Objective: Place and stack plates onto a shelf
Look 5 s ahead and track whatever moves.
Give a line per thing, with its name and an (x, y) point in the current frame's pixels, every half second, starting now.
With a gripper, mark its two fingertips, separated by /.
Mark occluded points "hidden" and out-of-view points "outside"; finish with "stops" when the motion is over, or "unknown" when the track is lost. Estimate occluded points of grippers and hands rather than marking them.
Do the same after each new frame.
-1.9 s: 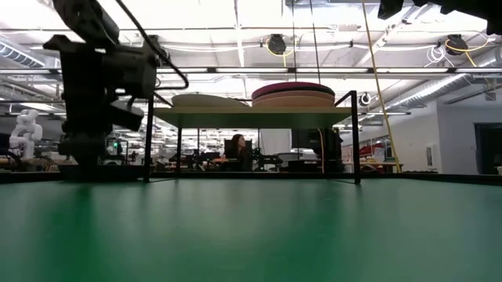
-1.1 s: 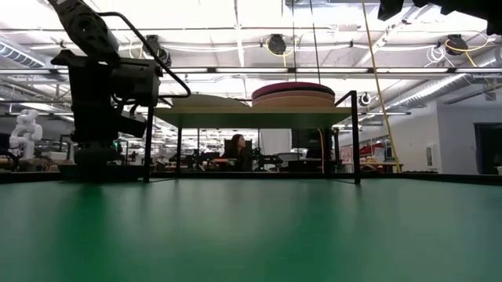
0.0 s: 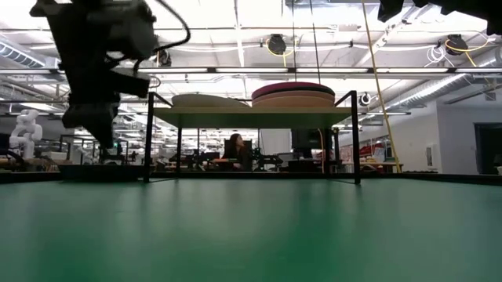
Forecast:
black plate: (103, 172) (103, 172) (102, 171) (100, 158) (109, 115) (117, 71) (143, 64) (182, 81) (213, 95) (214, 94) (214, 86)
robot's left gripper: (113, 151)/(113, 151) (102, 165)/(101, 175) (100, 177)/(100, 188) (103, 183)/(103, 183) (101, 139)/(101, 139) (101, 70)/(101, 70) (174, 46)/(174, 46) (205, 69)/(204, 69) (197, 97)/(195, 98) (207, 92)/(205, 94) (204, 80)/(201, 82)

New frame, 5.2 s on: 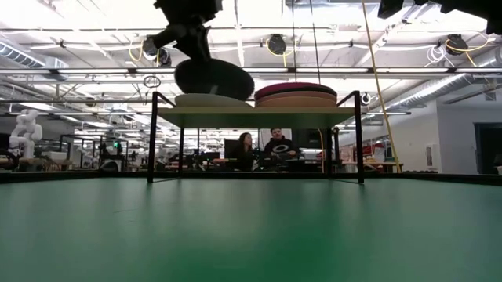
black plate: (214, 81) (214, 96) stops
robot's left gripper: (210, 67)/(208, 69) (208, 74)/(203, 79) (207, 68)/(201, 75) (220, 85)/(216, 91) (216, 103)/(211, 109) (218, 52)/(216, 57) (187, 6)/(177, 2) outside outside stops
robot's right gripper: outside outside outside outside outside outside outside outside/(365, 7) outside/(476, 113) outside/(500, 162) outside

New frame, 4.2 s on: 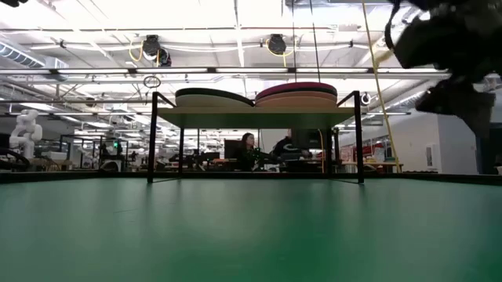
pale pink plate: hidden hidden hidden (472, 154) (348, 19) (259, 31) (221, 51) (217, 77) (214, 93) stops
robot's left gripper: outside outside outside outside outside outside outside outside outside outside (71, 15)/outside
robot's right gripper: outside/(483, 131) outside outside outside (341, 48)/(341, 49) (272, 31)/(272, 31) (244, 83)/(244, 83) (244, 90)/(246, 92) (246, 67)/(251, 73) outside outside

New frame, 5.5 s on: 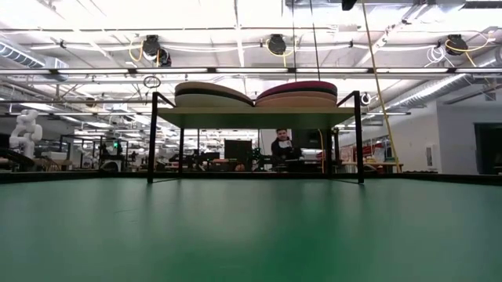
light grey plate: hidden hidden hidden hidden hidden (189, 40) (209, 58) (213, 74) (217, 89) (217, 94) (217, 94)
robot's left gripper: outside outside outside outside outside (155, 45)/(155, 45) (193, 61)/(192, 61) (199, 78)/(198, 79) (199, 76)/(194, 79) (201, 26)/(198, 29) outside

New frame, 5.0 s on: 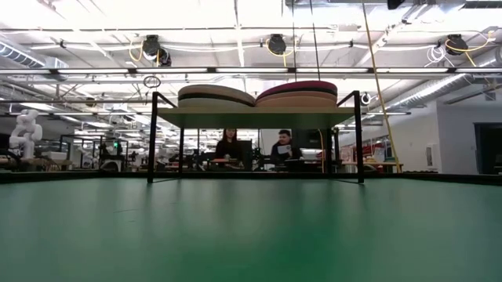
robot's left gripper: outside outside (124, 0)/(124, 0) (116, 28)/(116, 28) stops
robot's right gripper: outside (378, 13)/(377, 13) (396, 14)/(396, 14) (390, 37)/(390, 37) (381, 66)/(381, 66) stops

